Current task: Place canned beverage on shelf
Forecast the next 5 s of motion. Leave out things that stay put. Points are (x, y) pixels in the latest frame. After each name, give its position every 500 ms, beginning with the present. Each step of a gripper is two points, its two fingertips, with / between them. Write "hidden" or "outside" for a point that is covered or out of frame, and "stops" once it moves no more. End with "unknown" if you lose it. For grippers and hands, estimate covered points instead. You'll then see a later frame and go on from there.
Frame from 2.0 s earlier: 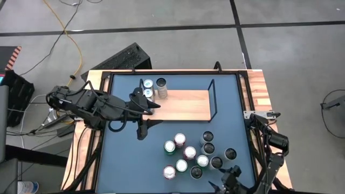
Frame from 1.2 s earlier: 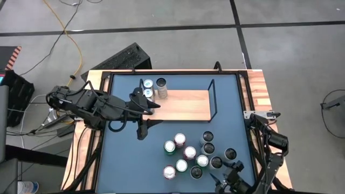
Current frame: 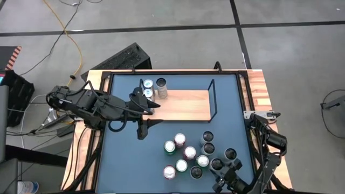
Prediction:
silver can with black lid: (216, 164) (215, 164) (216, 165) (218, 174) (212, 171) (203, 165) (194, 163) (189, 159) (185, 153) (182, 149) (182, 147)
robot's left gripper: (162, 106)/(164, 120) (162, 106)/(164, 120) (161, 106)/(163, 120) (161, 106)/(164, 119) (162, 115)/(162, 129) (164, 131)/(157, 146) (166, 133)/(156, 149) (173, 133)/(164, 152) (177, 133)/(169, 152) (181, 130)/(173, 149) (178, 127)/(171, 145)
robot's right gripper: (212, 169)/(218, 162) (205, 169)/(215, 159) (210, 167)/(216, 161) (214, 175)/(219, 168) (212, 178)/(216, 167) (203, 169)/(204, 157) (191, 168)/(191, 156) (187, 164)/(187, 151) (183, 157)/(183, 145) (180, 154)/(180, 142) (179, 152)/(180, 141)

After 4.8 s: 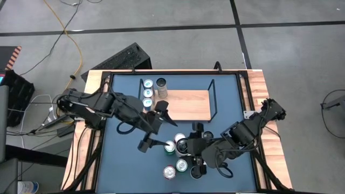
silver can with black lid: (182, 148) (181, 145) (179, 142) (178, 141) (177, 141) (176, 139) stops
robot's right gripper: (180, 153)/(180, 142) (179, 152)/(179, 140) (178, 149)/(178, 137) (177, 148)/(177, 137) (176, 150)/(176, 140) (175, 148)/(175, 138) stops

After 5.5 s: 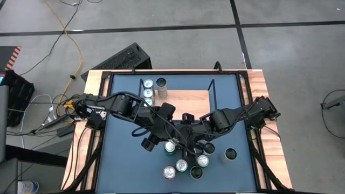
silver can with black lid: (176, 136) (175, 136) (171, 122) (168, 114) (166, 107) (164, 101) (163, 100) (163, 98) stops
robot's left gripper: (171, 127)/(165, 138) (171, 127)/(165, 138) (170, 117)/(165, 129) (165, 96)/(166, 107) (163, 89)/(165, 99) (164, 91)/(165, 101) (160, 88)/(162, 98) (161, 87)/(163, 95) (160, 89)/(162, 98) (160, 88)/(162, 97) (158, 87)/(161, 98)
robot's right gripper: (177, 147)/(177, 135) (176, 149)/(177, 136) (179, 152)/(180, 136) (194, 167)/(197, 150) (195, 167)/(200, 150) (197, 167)/(202, 150) stops

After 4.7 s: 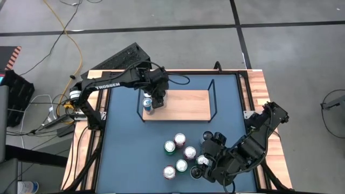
robot's left gripper: (160, 88)/(163, 99) (158, 87)/(161, 98) (156, 86)/(160, 98) (152, 83)/(156, 95) (150, 87)/(154, 100) (152, 88)/(156, 101) (152, 89)/(157, 101) (152, 88)/(158, 99) stops
robot's right gripper: (197, 165)/(203, 148) (197, 165)/(203, 148) (197, 164)/(203, 148) (203, 158)/(210, 142) (212, 165)/(220, 150) (226, 143)/(231, 128) (236, 150)/(242, 136) (240, 161)/(247, 149) (232, 162)/(239, 149) (224, 161)/(231, 149) (223, 159)/(227, 152)

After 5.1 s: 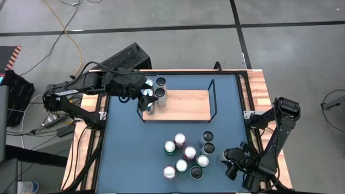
silver can with black lid: (226, 156) (225, 145) (216, 132) (203, 128) (191, 125) (190, 125) (189, 124) (189, 124) (189, 123) (188, 124) (186, 125)
robot's left gripper: (153, 87)/(159, 98) (161, 96)/(161, 109) (176, 110)/(174, 124) (183, 112)/(181, 127) (186, 114)/(184, 128) (188, 117)/(186, 132) (191, 118)/(189, 133) (191, 118)/(190, 131) (191, 120)/(190, 130) (191, 119)/(190, 129) (187, 119)/(187, 129)
robot's right gripper: (223, 160)/(227, 153) (228, 152)/(231, 144) (215, 140)/(216, 130) (204, 139)/(204, 130) (196, 137)/(194, 128) (194, 137)/(192, 127) (193, 136)/(192, 127) (193, 136)/(192, 127) (194, 137)/(192, 128) (194, 140)/(191, 125) (196, 136)/(194, 120)

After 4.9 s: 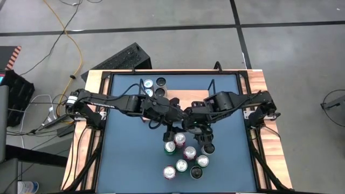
silver can with black lid: (187, 124) (177, 126) (162, 112) (161, 111) (161, 111) (160, 110) stops
robot's left gripper: (188, 119)/(188, 129) (177, 118)/(175, 127) (162, 104)/(158, 113) (161, 104)/(156, 112) (162, 103)/(157, 111) (161, 106)/(156, 113) (161, 101)/(156, 108) stops
robot's right gripper: (195, 138)/(192, 122) (203, 126)/(203, 109) (203, 132)/(204, 114) (203, 135)/(207, 118) (201, 137)/(206, 120) (196, 137)/(201, 121) stops

